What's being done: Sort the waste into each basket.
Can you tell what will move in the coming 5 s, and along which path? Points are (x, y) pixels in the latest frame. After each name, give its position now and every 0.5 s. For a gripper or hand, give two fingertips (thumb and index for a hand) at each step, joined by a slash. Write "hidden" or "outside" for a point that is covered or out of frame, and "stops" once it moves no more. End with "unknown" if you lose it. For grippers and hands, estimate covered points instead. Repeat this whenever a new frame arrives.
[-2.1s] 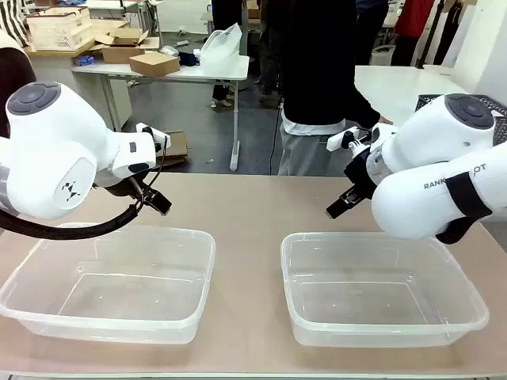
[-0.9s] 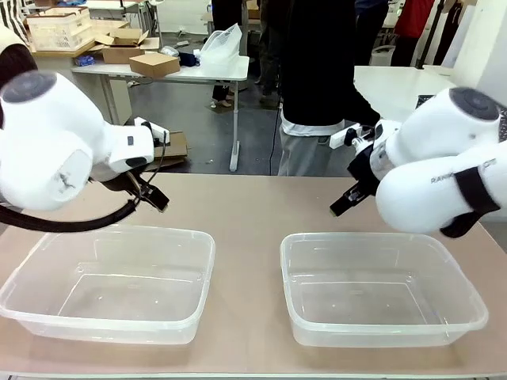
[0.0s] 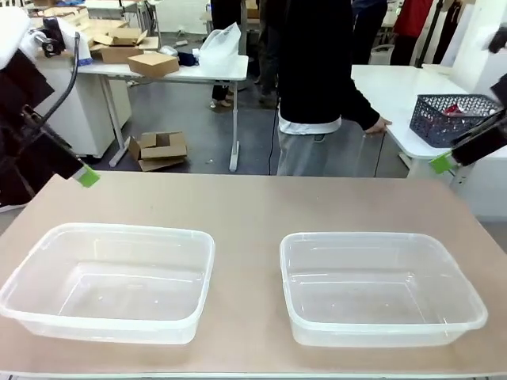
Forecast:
dark perforated basket: (461, 121) (461, 121) (461, 121) (460, 121) (453, 119) (415, 151) (430, 195) stops
crushed red can: (454, 113) (454, 113) (454, 113) (454, 113) hidden (395, 140) (412, 179) (414, 180) (414, 180) hidden hidden
crushed red can: hidden (494, 119) (494, 119) (494, 119) hidden (428, 144) (444, 195) (446, 197) (446, 197) (446, 197) hidden
hand on the left: (391, 123)/(386, 131) (382, 112)/(381, 118) (429, 92)/(436, 89) (434, 110)/(441, 110) (410, 95)/(417, 92) (388, 111)/(382, 119) (394, 145)/(391, 153) (317, 136)/(315, 147) (335, 135)/(335, 144) (360, 129)/(359, 138) outside
hand on the right: outside (373, 85)/(380, 82) (469, 67)/(479, 66) (492, 102)/(500, 104) (499, 98)/(505, 104) (466, 142)/(473, 153) (463, 183)/(472, 196) (436, 118)/(439, 126) (411, 118)/(410, 126) outside outside
robot's left gripper: (91, 180)/(69, 151) outside (27, 114)/(53, 158) outside/(21, 152) outside/(27, 154) outside/(26, 154) outside/(26, 154) outside/(24, 168) outside outside outside
robot's right gripper: (455, 150)/(434, 166) (490, 180)/outside outside outside outside outside outside outside (413, 158)/(408, 112) (322, 268)/(293, 249) (323, 257)/(297, 235)

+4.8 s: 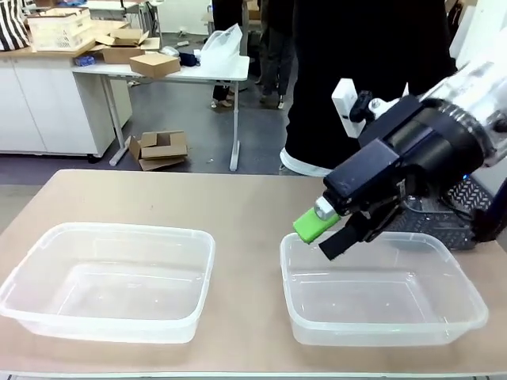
crushed red can: hidden hidden (424, 166) hidden (426, 173) hidden hidden hidden hidden (434, 179) (434, 179)
hand on the right: outside outside (421, 159)/(429, 181) (422, 161)/(431, 178) (436, 168)/(444, 182) outside outside outside outside outside outside
robot's left gripper: outside outside (19, 247)/outside (27, 244)/outside (31, 249)/outside (47, 260)/(16, 262) (52, 261)/(19, 262) (59, 264)/(24, 265) (48, 270)/(37, 270) (48, 276)/(37, 277) (44, 277)/(42, 277)
robot's right gripper: (325, 256)/(299, 234) (276, 290)/(233, 282) (176, 377)/outside (192, 344)/(127, 358) (240, 290)/(188, 286) (234, 293)/(183, 292) (240, 289)/(190, 287) (234, 287)/(187, 283) (221, 293)/(193, 291) (218, 294)/(197, 292) (203, 294)/(200, 293)

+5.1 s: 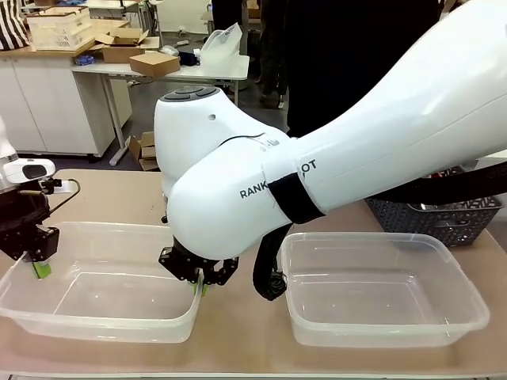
clear plastic bin: (105, 282) (107, 268) (131, 217) (135, 208) (153, 203) (234, 194) (262, 187) (253, 184) stops
crushed red can: (434, 179) (428, 185) (421, 177) (427, 178) (428, 184) (421, 172) (411, 183) (417, 197) (415, 176) (399, 140) (301, 168)
crushed black can: hidden hidden hidden hidden (398, 175) (402, 183) hidden hidden (402, 185) stops
crushed red can: hidden (414, 189) (421, 190) (421, 190) (421, 190) (425, 192) (424, 193) (422, 196) (413, 200) stops
hand on the left: outside (417, 181)/(412, 194) (413, 173)/(415, 190) (423, 173)/(425, 189) (428, 161)/(425, 171) (412, 162)/(400, 178) outside (414, 170)/(417, 185) (411, 152)/(406, 166) (396, 128)/(390, 149) (303, 153)/(290, 171)
hand on the right: outside outside (406, 153)/(429, 176) (408, 153)/(427, 166) (412, 151)/(434, 179) (413, 155)/(425, 167) (414, 156)/(425, 163) (416, 159)/(425, 166) (421, 149)/(431, 159) (420, 125)/(441, 143) (402, 153)/(415, 167)
robot's left gripper: (44, 277)/(42, 277) (45, 264)/(44, 264) (58, 205)/(57, 205) (64, 210)/(62, 210) (88, 199)/(86, 199) (162, 188)/(161, 188) (190, 180)/(189, 180) stops
robot's right gripper: (203, 294)/(200, 294) (212, 282)/(209, 282) (256, 215)/(252, 214) (253, 217)/(250, 217) (273, 214)/(269, 214) (332, 206)/(329, 205) (354, 195)/(351, 195) (341, 194)/(338, 193) stops

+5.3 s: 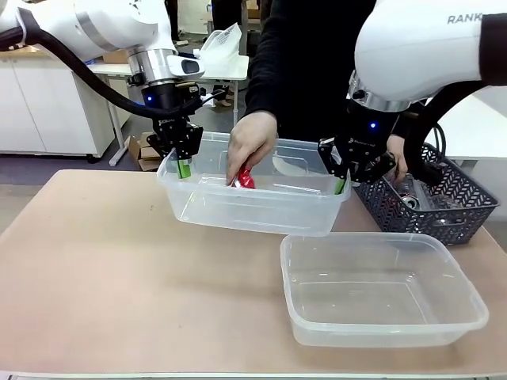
clear plastic bin: (254, 184) (254, 184) (254, 184) (254, 184) (254, 184) (254, 184) (254, 184) (254, 184) (254, 184) (255, 168) (254, 136)
crushed red can: (242, 184) (225, 189) (209, 195) (205, 196) (205, 196) (205, 196) (205, 196) (204, 196) (204, 196) (206, 182) (209, 152)
crushed black can: (405, 186) (397, 147) (344, 104) (272, 164) (266, 182) (268, 183) (271, 183) (274, 184) (274, 184) (275, 168) (270, 136)
crushed red can: (409, 200) (409, 200) (409, 200) (409, 200) (410, 174) (325, 114) (268, 142) (232, 184) (233, 184) (234, 169) (232, 139)
hand on the left: (248, 169)/(230, 184) (331, 102)/(326, 118) (343, 85)/(338, 95) (279, 152)/(273, 162) (319, 111)/(317, 123) (311, 86)/(308, 115) (310, 101)/(308, 120) (315, 118)/(316, 125) (268, 114)/(277, 135) (220, 107)/(234, 140) (204, 94)/(210, 125)
hand on the right: (391, 170)/(400, 181) (399, 133)/(407, 144) outside (391, 184)/(417, 199) (408, 160)/(425, 170) (397, 125)/(405, 128) outside outside outside (337, 138)/(312, 156) (332, 119)/(314, 137)
robot's left gripper: (188, 177)/(186, 178) (188, 177)/(186, 178) (188, 177)/(186, 178) (188, 177)/(186, 178) (188, 178)/(186, 178) (188, 178)/(186, 178) (188, 178)/(186, 178) (188, 178)/(186, 178) (188, 178)/(186, 178) (188, 176)/(187, 176) (192, 131)/(190, 131)
robot's right gripper: (342, 194)/(339, 193) (342, 194)/(339, 193) (342, 194)/(339, 193) (342, 194)/(339, 193) (342, 194)/(339, 193) (342, 194)/(339, 193) (342, 194)/(339, 193) (342, 194)/(339, 193) (342, 194)/(339, 193) (341, 190)/(338, 189) (336, 131)/(334, 130)

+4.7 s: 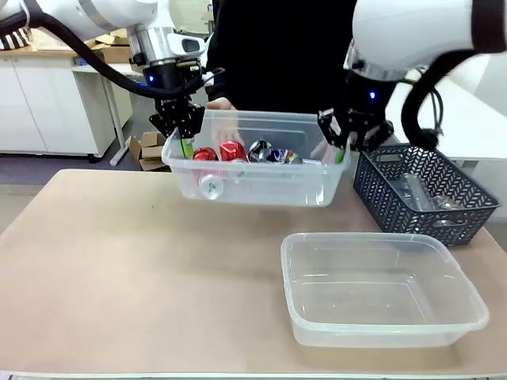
clear plastic bin: (256, 158) (253, 121) (253, 125) (253, 128) (253, 129) (253, 129) (252, 131) (253, 137) (253, 140) (253, 142) (257, 146)
crushed red can: (208, 173) (210, 138) (211, 140) (211, 143) (212, 143) (212, 143) (213, 143) (214, 149) (214, 153) (215, 157) (219, 158)
crushed black can: (275, 157) (267, 122) (267, 126) (266, 129) (266, 130) (266, 130) (266, 131) (266, 137) (264, 140) (262, 143) (268, 146)
crushed red can: (234, 159) (231, 126) (231, 129) (232, 133) (232, 134) (232, 134) (233, 134) (233, 140) (232, 144) (231, 147) (236, 149)
hand on the left: (209, 105)/(223, 140) (201, 87)/(201, 116) (203, 88)/(203, 117) (206, 89)/(204, 119) (206, 88)/(204, 120) (206, 88)/(204, 120) (204, 90)/(203, 121) (204, 98)/(200, 128) (204, 104)/(199, 133) (204, 109)/(198, 138) (208, 109)/(206, 140)
hand on the right: (337, 138)/(312, 156) (329, 107)/(314, 124) (328, 109)/(313, 129) (327, 110)/(312, 133) (326, 111)/(312, 134) (326, 111)/(312, 134) (325, 109)/(306, 135) (319, 105)/(307, 140) (315, 106)/(304, 142) (312, 108)/(300, 144) (315, 114)/(306, 150)
robot's left gripper: (189, 160)/(188, 160) (192, 124)/(191, 125) (195, 130)/(194, 131) (195, 131)/(194, 131) (195, 131)/(194, 131) (195, 131)/(194, 131) (205, 125)/(183, 130) (207, 122)/(184, 127) (210, 119)/(182, 124) stops
robot's right gripper: (341, 167)/(338, 166) (330, 124)/(328, 124) (326, 131)/(324, 131) (326, 131)/(323, 131) (325, 131)/(323, 131) (325, 131)/(323, 131) (340, 130)/(309, 124) (342, 127)/(310, 121) (344, 128)/(306, 120) stops

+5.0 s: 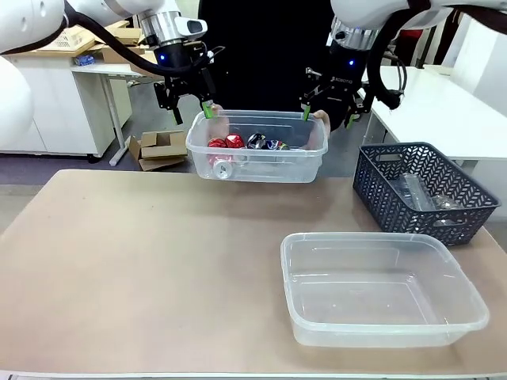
clear plastic bin: (257, 146) (236, 136) (111, 146) (78, 188) stops
crushed red can: (219, 158) (214, 137) (127, 140) (108, 177) stops
crushed black can: (268, 146) (247, 141) hidden (97, 199) stops
crushed red can: (236, 149) (229, 136) (140, 138) (100, 170) stops
hand on the left: (208, 109)/(206, 140) (188, 116)/(182, 137) (113, 97)/(111, 115) (82, 143)/(86, 158) (105, 141)/(109, 152) (211, 170)/(202, 178) (325, 106)/(329, 119) (375, 126)/(375, 139) (408, 168)/(399, 180) (403, 174)/(396, 188) (411, 178)/(407, 197)
hand on the right: (315, 114)/(306, 150) (288, 121)/(273, 160) (253, 131)/(242, 148) (300, 144)/(292, 157) (325, 167)/(329, 175) (322, 162)/(325, 168) (400, 124)/(410, 134) (415, 142)/(432, 156) (415, 173)/(438, 193) (417, 170)/(438, 179) (419, 172)/(434, 184)
robot's left gripper: (210, 119)/(182, 125) (189, 111)/(160, 116) (129, 164)/(106, 166) (133, 160)/(110, 162) (100, 126)/(103, 153) (147, 165)/(142, 191) (288, 236)/(246, 251) (296, 241)/(251, 254) (319, 287)/(268, 292) (322, 313)/(271, 315) (323, 300)/(273, 303)
robot's right gripper: (344, 128)/(306, 120) (376, 137)/(333, 128) (467, 181)/(418, 166) (470, 183)/(419, 168) (460, 169)/(436, 123) outside outside outside outside/(476, 223) (463, 267)/(414, 261) (461, 267)/(412, 261)

